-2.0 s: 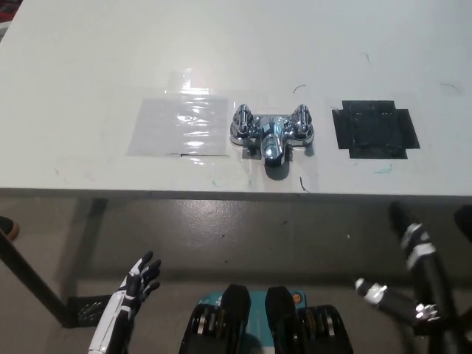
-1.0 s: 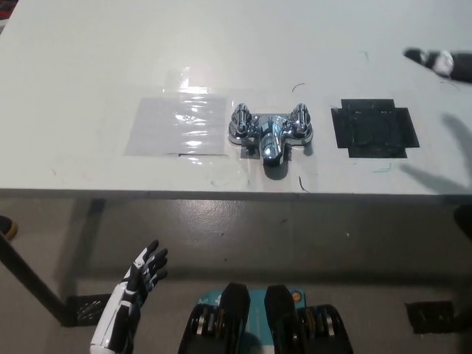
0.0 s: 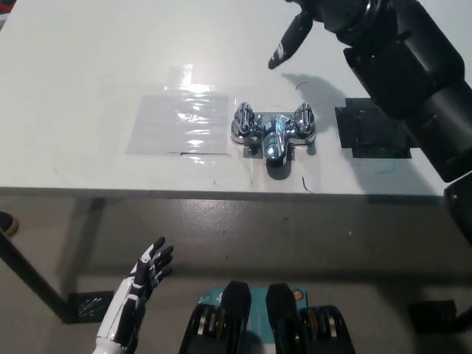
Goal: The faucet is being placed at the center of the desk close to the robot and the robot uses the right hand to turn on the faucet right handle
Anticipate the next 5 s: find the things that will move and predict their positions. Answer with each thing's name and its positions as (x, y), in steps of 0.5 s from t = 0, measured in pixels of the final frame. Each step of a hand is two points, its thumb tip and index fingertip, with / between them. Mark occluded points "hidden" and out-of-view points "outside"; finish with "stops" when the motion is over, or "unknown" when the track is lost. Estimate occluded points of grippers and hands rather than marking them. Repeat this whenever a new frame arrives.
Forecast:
left hand: (142, 260)/(163, 237) (143, 256)/(165, 232) (145, 256)/(166, 231) (149, 256)/(166, 230) (150, 253)/(166, 228) (150, 251)/(166, 225) (149, 248)/(166, 222) (149, 247)/(166, 221) (149, 246)/(166, 220) (148, 245)/(165, 218) (148, 242)/(165, 215)
right hand: (270, 67)/(285, 0) (291, 89)/(290, 22) (291, 103)/(293, 39) (287, 113)/(289, 52) (286, 116)/(288, 55) (292, 121)/(291, 62) (291, 121)/(291, 63) (291, 121)/(299, 68) (290, 116)/(313, 67) (294, 119)/(313, 70) (296, 124)/(307, 83)

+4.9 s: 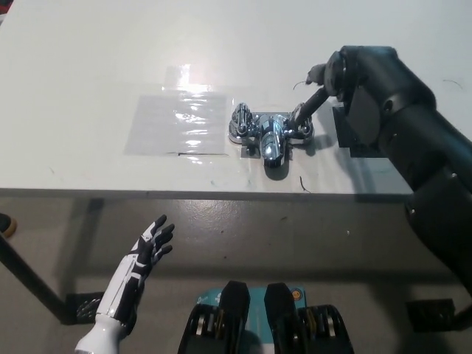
chrome faucet lever handle: (304, 117) (306, 117) (311, 115) (317, 111) (317, 108) (316, 109) (316, 109) stops
left hand: (148, 243)/(165, 215) (147, 240)/(165, 213) (147, 237)/(164, 210) (147, 235)/(164, 208) (147, 235)/(164, 208) (148, 236)/(165, 209) (149, 238)/(165, 212) (151, 235)/(166, 211) (153, 220)/(170, 198) (155, 201)/(170, 177) (156, 245)/(166, 222)
right hand: (295, 124)/(307, 83) (298, 125)/(308, 84) (307, 124)/(316, 85) (331, 120)/(339, 81) (356, 110)/(364, 69) (369, 100)/(372, 48) (368, 127)/(375, 63) (353, 183)/(366, 111) (336, 206)/(355, 114) (369, 239)/(422, 148) (367, 291)/(407, 226)

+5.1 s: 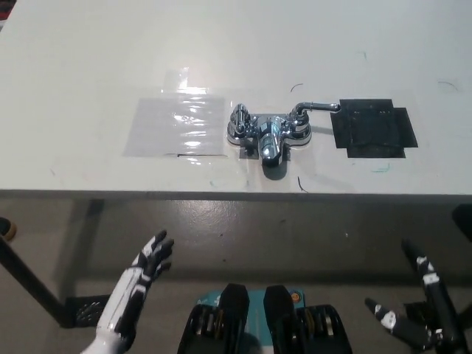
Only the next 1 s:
left hand: (156, 254)/(165, 231) (158, 288)/(168, 265) (156, 285)/(169, 261)
right hand: (367, 301)/(404, 242) (359, 330)/(396, 271) (346, 310)/(379, 253)

